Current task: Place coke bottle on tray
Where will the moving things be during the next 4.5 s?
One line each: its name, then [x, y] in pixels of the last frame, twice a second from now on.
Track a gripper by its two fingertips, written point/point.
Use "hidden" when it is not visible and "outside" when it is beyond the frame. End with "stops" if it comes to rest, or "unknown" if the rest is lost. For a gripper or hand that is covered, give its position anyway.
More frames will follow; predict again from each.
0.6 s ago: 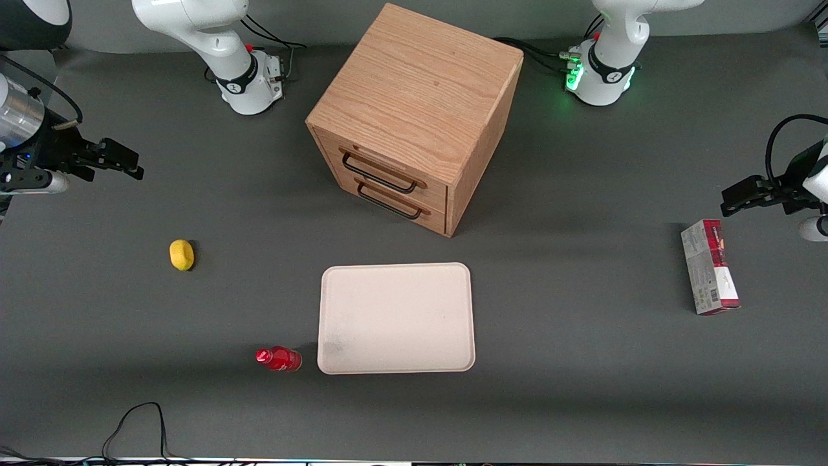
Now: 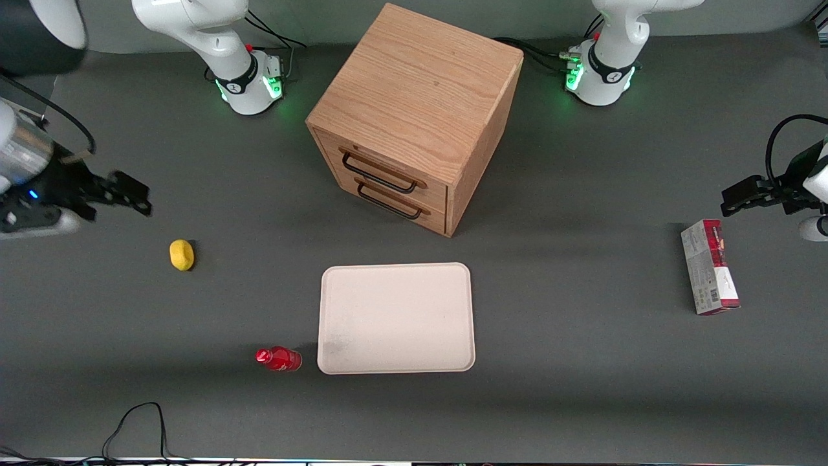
red coke bottle: [279, 359] [279, 359] [279, 359] [279, 359] [274, 364] [272, 335] [297, 338] [327, 346] stops
left gripper: [146, 193]/[150, 211] [194, 247]/[194, 267] [241, 302]/[238, 323] [277, 345]/[271, 367] [274, 349]/[268, 370] [269, 317]/[261, 340] [299, 321]/[292, 344] [335, 331]/[328, 354] [321, 326]/[315, 347] [303, 321]/[298, 339]

